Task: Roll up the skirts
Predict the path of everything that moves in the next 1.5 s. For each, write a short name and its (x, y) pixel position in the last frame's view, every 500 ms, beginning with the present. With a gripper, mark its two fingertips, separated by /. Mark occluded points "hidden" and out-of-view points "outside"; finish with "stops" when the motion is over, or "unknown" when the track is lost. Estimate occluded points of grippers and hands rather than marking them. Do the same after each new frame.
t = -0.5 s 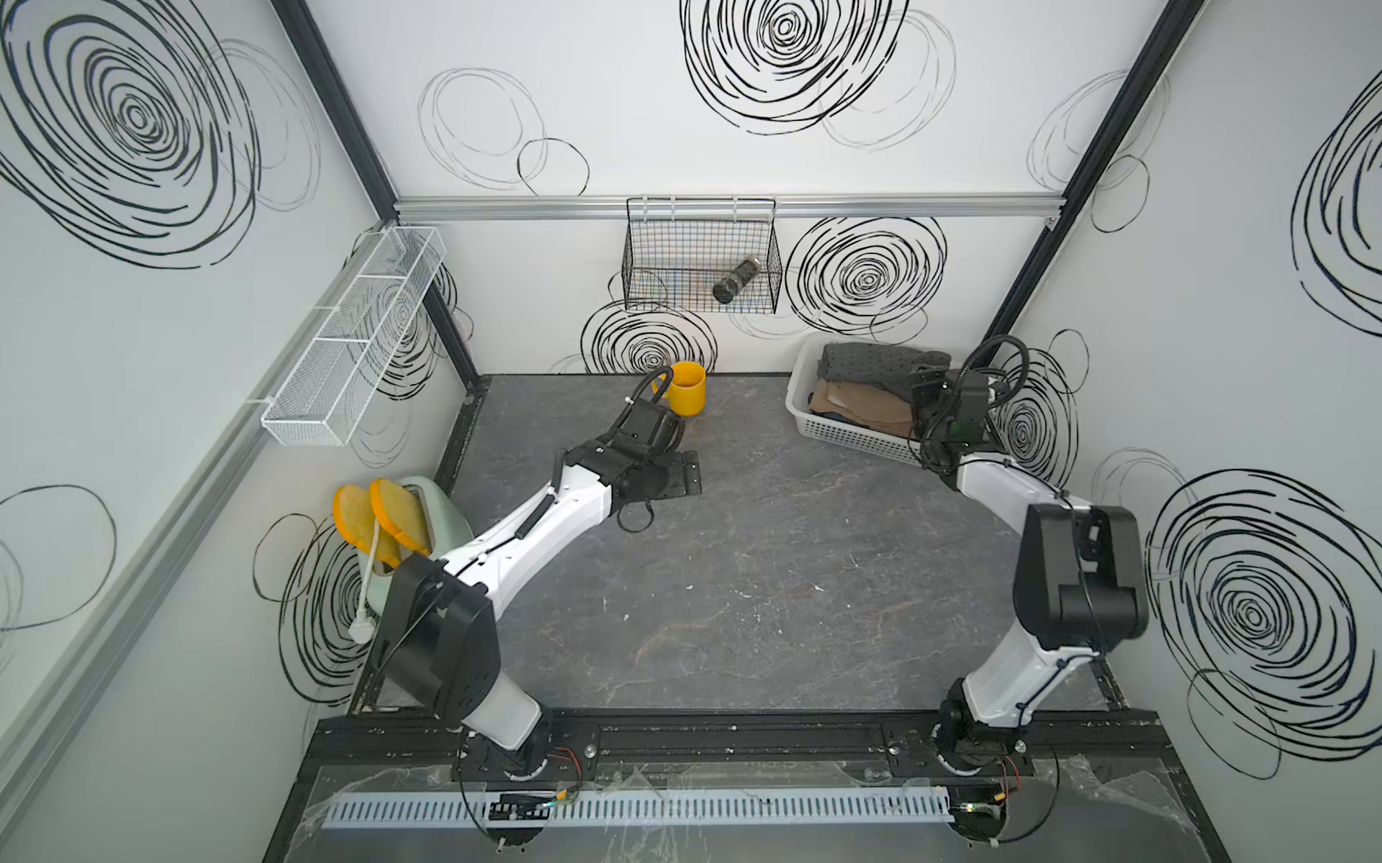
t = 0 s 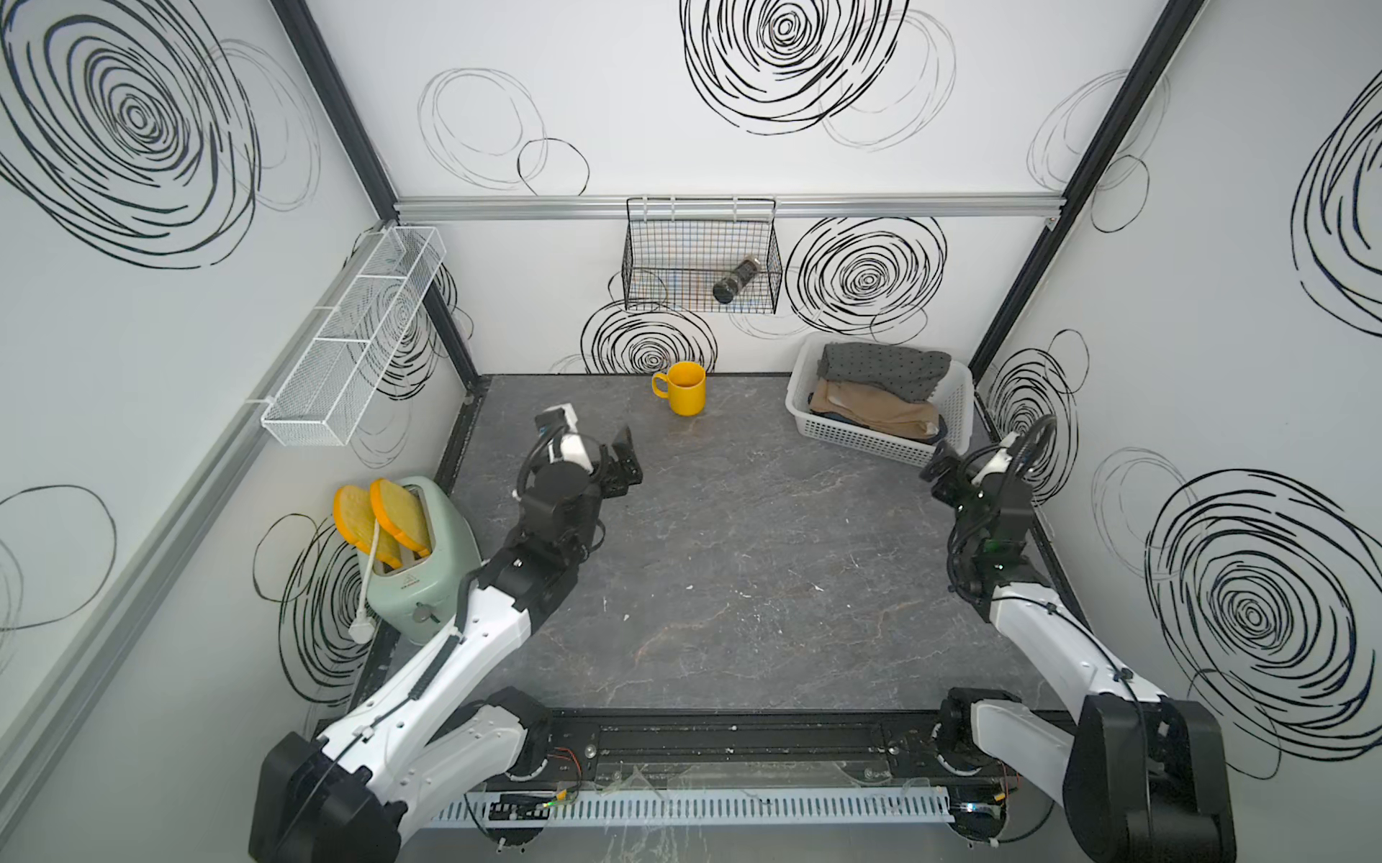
left gripper: (626, 427)/(583, 431) (549, 485)/(501, 485) (581, 484)/(526, 480) (587, 485)/(531, 479)
right gripper: (942, 440)/(980, 444) (888, 490)/(929, 481) (900, 485)/(948, 483) (909, 470)/(959, 472)

